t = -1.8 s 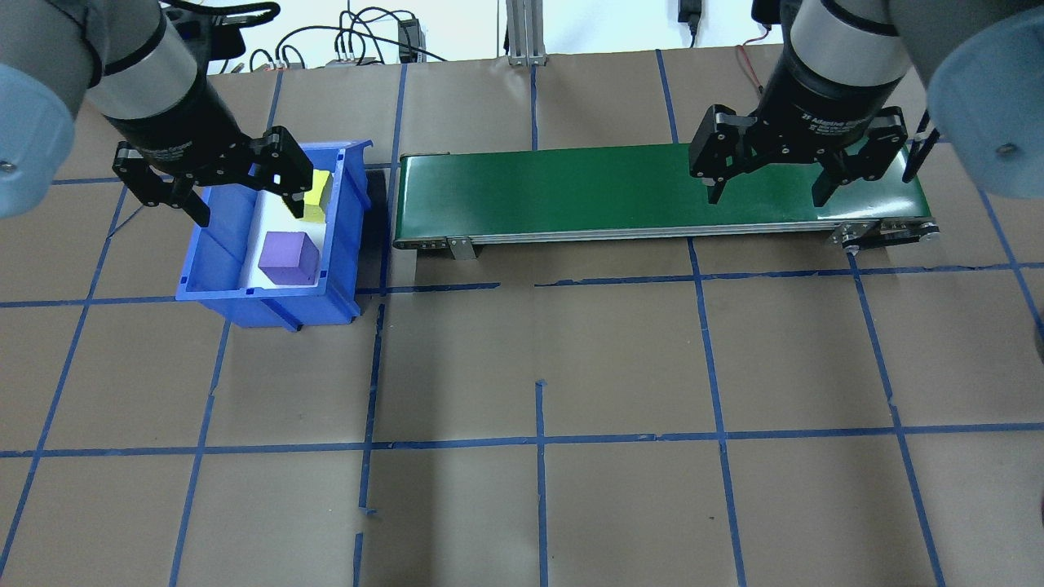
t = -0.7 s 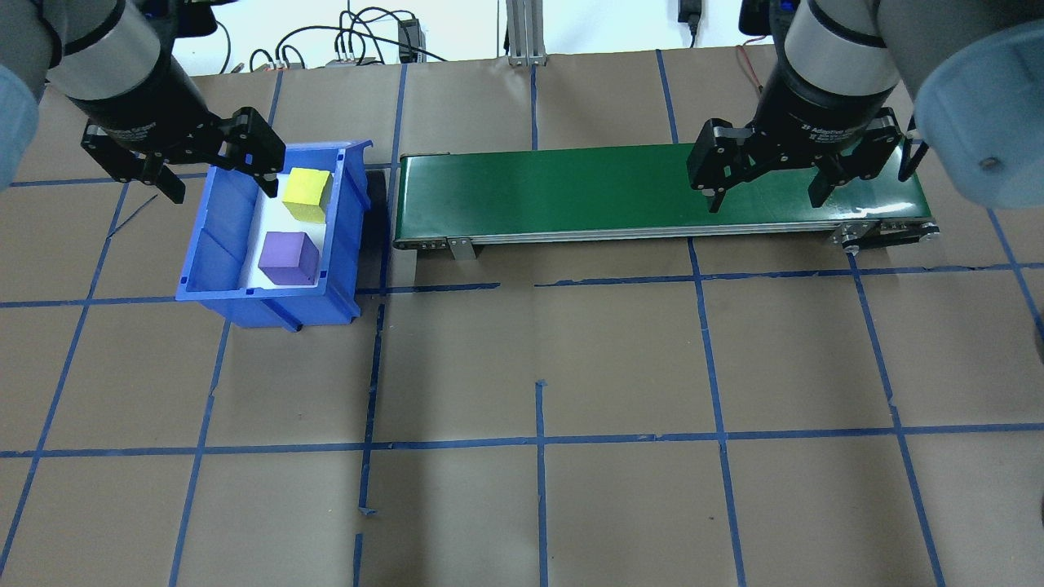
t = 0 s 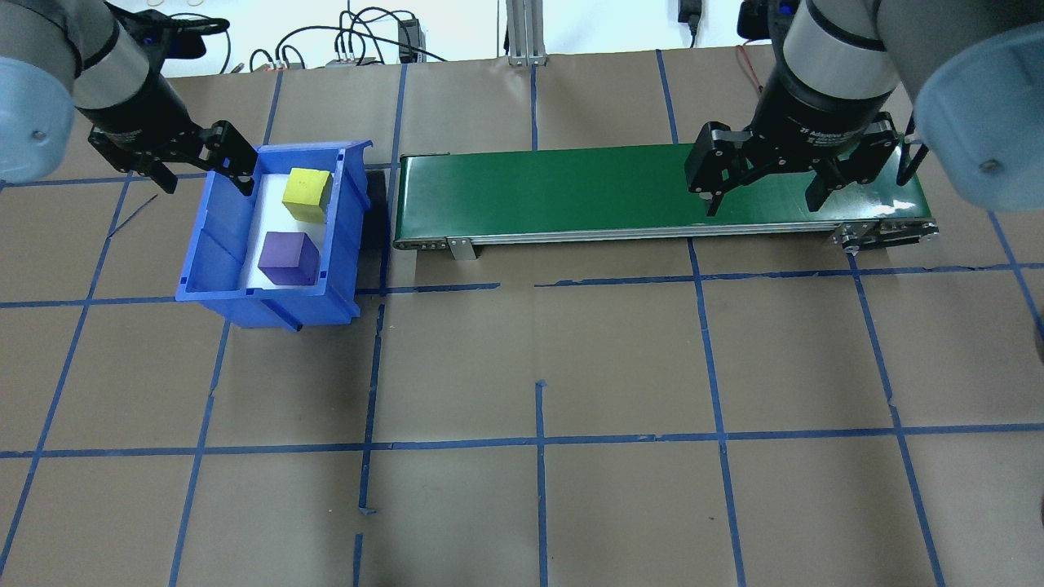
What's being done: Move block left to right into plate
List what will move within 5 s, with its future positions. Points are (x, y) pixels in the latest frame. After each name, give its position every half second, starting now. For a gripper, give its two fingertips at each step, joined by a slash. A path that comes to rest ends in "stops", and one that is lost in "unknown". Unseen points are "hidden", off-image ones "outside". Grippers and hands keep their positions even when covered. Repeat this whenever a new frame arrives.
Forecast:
purple cube: (289, 258) (289, 258) (289, 258) (289, 258) (281, 243) (291, 190) (369, 155) (442, 167) (475, 179) (498, 179) (520, 178)
robot's left gripper: (172, 186)/(245, 189) (227, 215)/(287, 219) (248, 239)/(304, 246) (267, 252)/(305, 257) (277, 248)/(295, 251) (259, 175)/(280, 178) (351, 145)/(373, 144) (431, 163)/(485, 157) (423, 167)/(482, 162) (345, 130)/(406, 130) (257, 142)/(315, 150)

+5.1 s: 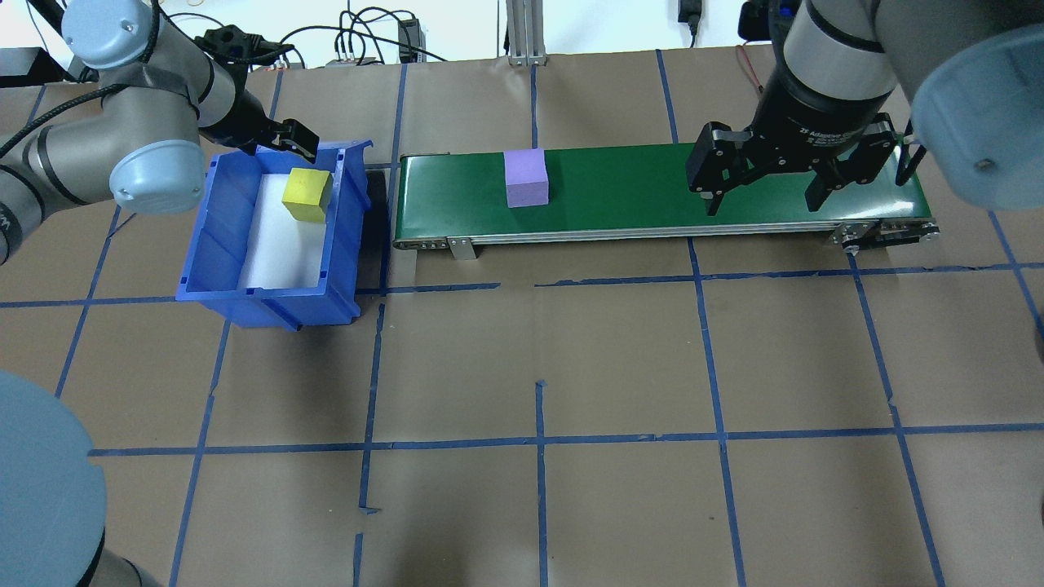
purple cube: (525, 178) (546, 177) (568, 176) (589, 174) (611, 173) (632, 173) (653, 173) (674, 171) (695, 171) (715, 170) (734, 170)
yellow cube: (307, 194) (307, 194) (307, 194) (307, 194) (307, 194) (307, 194) (306, 194) (304, 192) (310, 157) (362, 126) (424, 138)
robot's left gripper: (256, 148)/(312, 156) (263, 167)/(317, 174) (269, 176)/(321, 182) (272, 181)/(324, 187) (272, 182)/(323, 187) (278, 187)/(328, 192) (289, 192)/(324, 196) (292, 190)/(320, 193) (271, 146)/(302, 150) (316, 104)/(349, 105) (410, 137)/(438, 134)
robot's right gripper: (712, 206)/(806, 203) (716, 192)/(809, 194) (714, 186)/(804, 192) (751, 183)/(840, 187) (781, 172)/(857, 169) (769, 157)/(839, 153) (796, 159)/(865, 153) (798, 158)/(866, 153) (788, 162)/(852, 161) (758, 154)/(817, 155) (748, 157)/(804, 160)

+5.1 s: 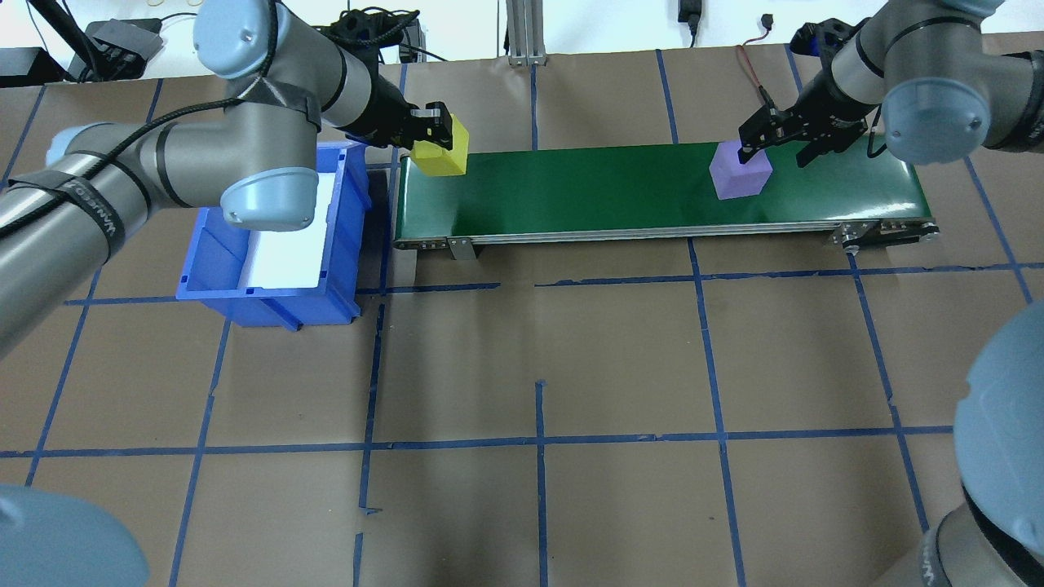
purple cube: (739, 170) (761, 170) (804, 167) (936, 170) hidden hidden hidden hidden hidden hidden hidden
yellow cube: (440, 147) (442, 173) (466, 173) (488, 171) (508, 171) (529, 170) (551, 170) (573, 168) (595, 168) (615, 166) (637, 166)
robot's left gripper: (420, 146)/(448, 143) (408, 165)/(462, 160) (381, 154)/(440, 151) (277, 188)/(352, 189) (218, 209)/(302, 207) stops
robot's right gripper: (743, 158)/(797, 162) (750, 177)/(768, 179) (792, 180)/(802, 179) (990, 203)/(1006, 198) outside outside outside (888, 190)/(953, 197) (761, 139)/(819, 158) (696, 128)/(751, 151) (653, 124)/(705, 151)

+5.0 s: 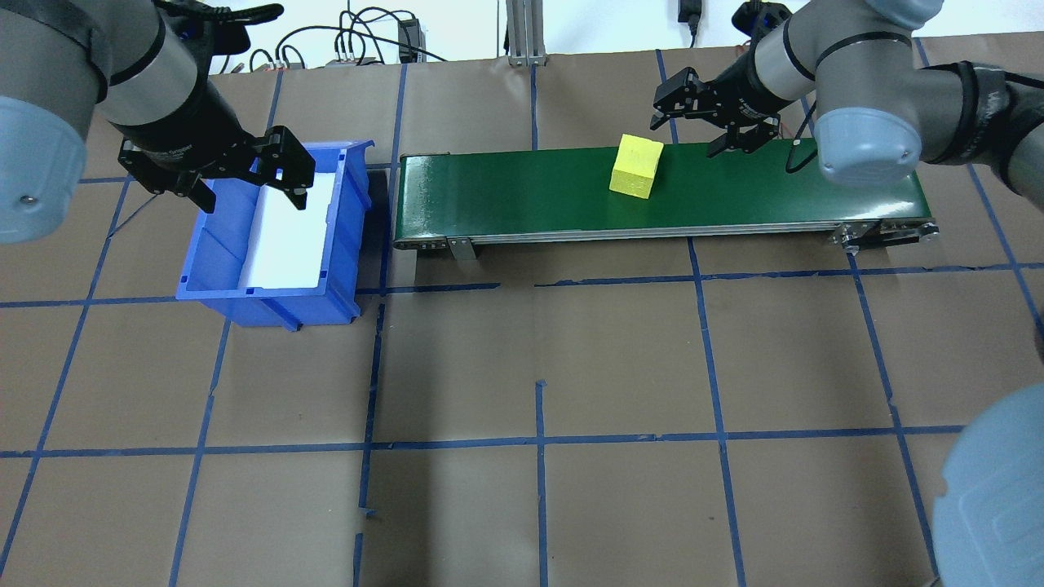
yellow cube: (636, 166) (659, 165) (678, 166) (697, 165) (722, 161) (745, 159) (763, 159) (852, 186) (1005, 248) hidden hidden
robot's right gripper: (654, 124)/(707, 151) (642, 134)/(693, 160) (656, 154)/(694, 170) (685, 163)/(697, 168) (722, 161)/(727, 163) (748, 158)/(749, 159) (761, 160)/(761, 160) (851, 170)/(851, 170) (1020, 246)/(1020, 246) outside outside

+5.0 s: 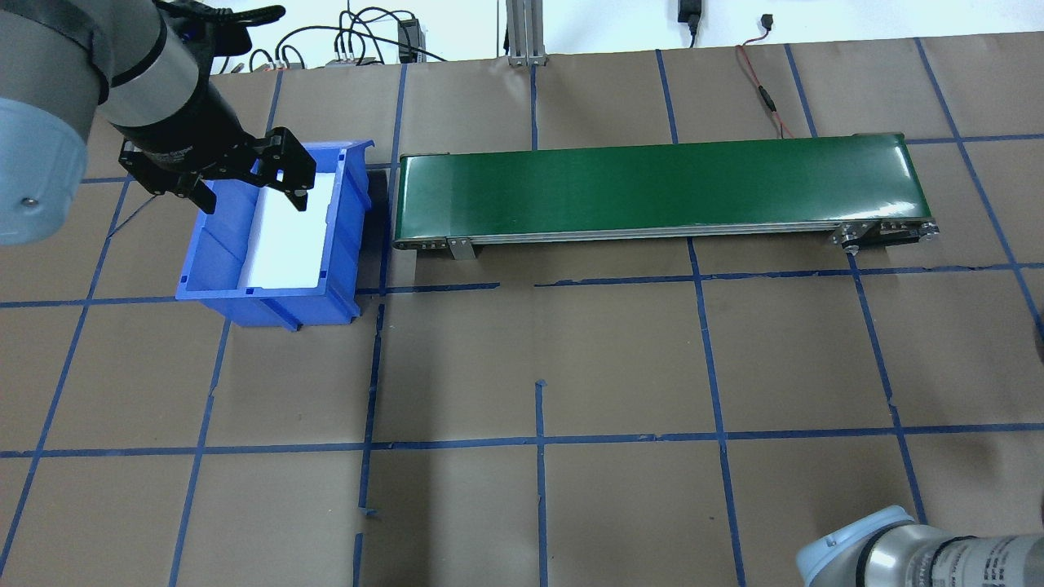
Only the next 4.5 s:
robot's right gripper: outside outside outside outside outside outside (892, 262)/(1014, 303) (795, 242)/(916, 282) (766, 162)/(876, 191) (740, 157)/(843, 167)

